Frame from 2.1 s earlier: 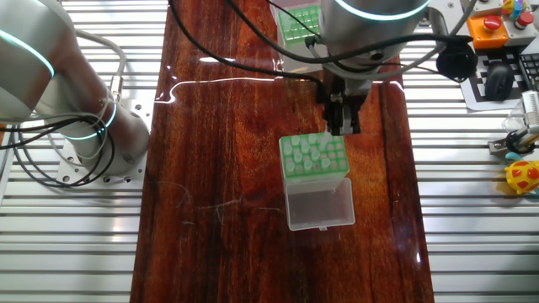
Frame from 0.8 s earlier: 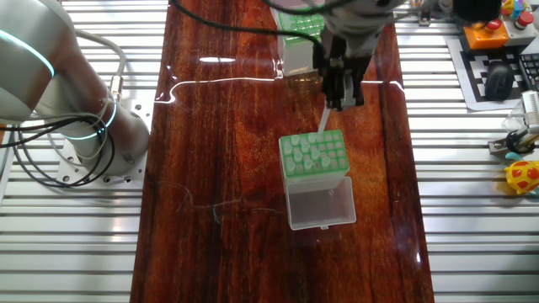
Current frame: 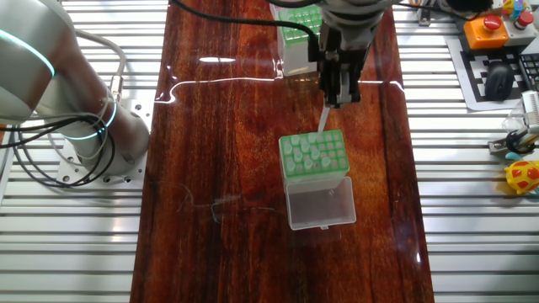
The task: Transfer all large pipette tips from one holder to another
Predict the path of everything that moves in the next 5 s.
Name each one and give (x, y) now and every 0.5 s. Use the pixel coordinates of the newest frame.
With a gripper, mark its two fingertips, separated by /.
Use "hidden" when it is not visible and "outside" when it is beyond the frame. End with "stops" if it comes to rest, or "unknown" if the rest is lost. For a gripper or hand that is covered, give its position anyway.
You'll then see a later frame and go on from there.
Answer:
translucent large pipette tip: (323, 120) (323, 116) (323, 99) (323, 70) (317, 60) (309, 43) (306, 37) (305, 23) (306, 17) (306, 14) (299, 13)
gripper: (330, 97)/(331, 102) (331, 96)/(332, 102) (332, 63)/(333, 68) (328, 42)/(329, 47) (326, 37)/(327, 42) (309, 12)/(311, 16) (308, 9)/(310, 13) outside outside outside outside

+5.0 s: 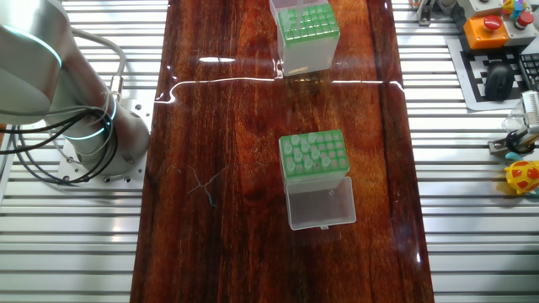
translucent large pipette tip: (299, 13) (294, 13) (293, 13) (293, 13) (292, 13) (292, 13) (291, 19) (292, 21) stops
gripper: outside outside outside outside outside outside outside/(295, 2) outside/(296, 4) stops

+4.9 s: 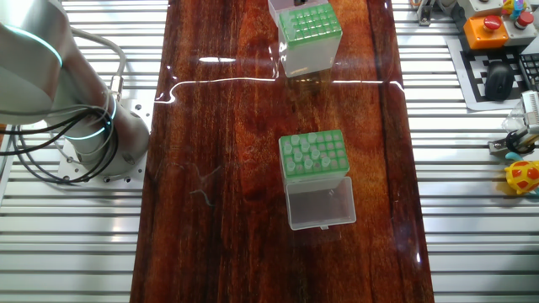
gripper: outside/(299, 3) (297, 30)/(299, 38) (298, 39)/(302, 48) (301, 55)/(304, 64) (310, 82)/(313, 91) (309, 81)/(313, 91) (317, 97)/(320, 106) (316, 107)/(321, 116) (315, 108)/(321, 116) (315, 124)/(322, 131) (314, 134)/(321, 142)

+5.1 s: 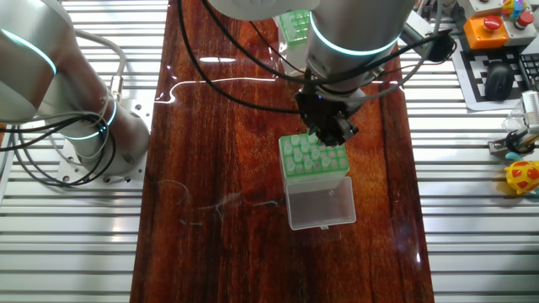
gripper: (314, 134)/(321, 141) (312, 132)/(319, 140) (307, 127)/(316, 138) (307, 127)/(317, 138) (307, 127)/(317, 138) (307, 127)/(317, 138) (315, 136)/(322, 145) (317, 136)/(331, 151) (313, 129)/(326, 143) stops

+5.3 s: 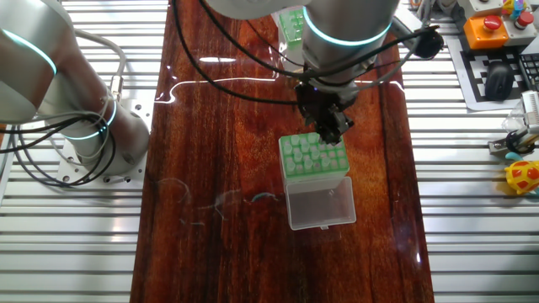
translucent large pipette tip: (312, 150) (312, 150) (311, 150) (311, 150) (315, 150) (318, 150) (318, 148) (319, 141) (319, 140) (318, 139) (317, 131)
gripper: (310, 126)/(322, 141) (308, 127)/(320, 142) (306, 131)/(316, 143) (309, 136)/(313, 141) (314, 136)/(317, 140) (317, 133)/(320, 137) (317, 129)/(320, 133) (318, 122)/(321, 126) (319, 122)/(323, 126) (320, 121)/(323, 125) (319, 113)/(322, 117)

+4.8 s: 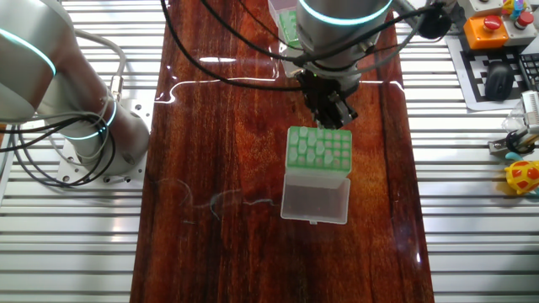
translucent large pipette tip: (318, 139) (316, 120) (313, 114) (311, 112) (309, 106) (307, 80) (303, 71) (298, 54) (292, 30) (293, 29) (296, 10)
gripper: (319, 121)/(322, 125) (315, 101)/(318, 106) (309, 89)/(312, 93) (310, 89)/(314, 93) (309, 89)/(312, 93) (307, 54)/(309, 58) (305, 46)/(307, 50) (297, 26)/(299, 30) (292, 6)/(294, 10) (292, 3)/(294, 7) outside

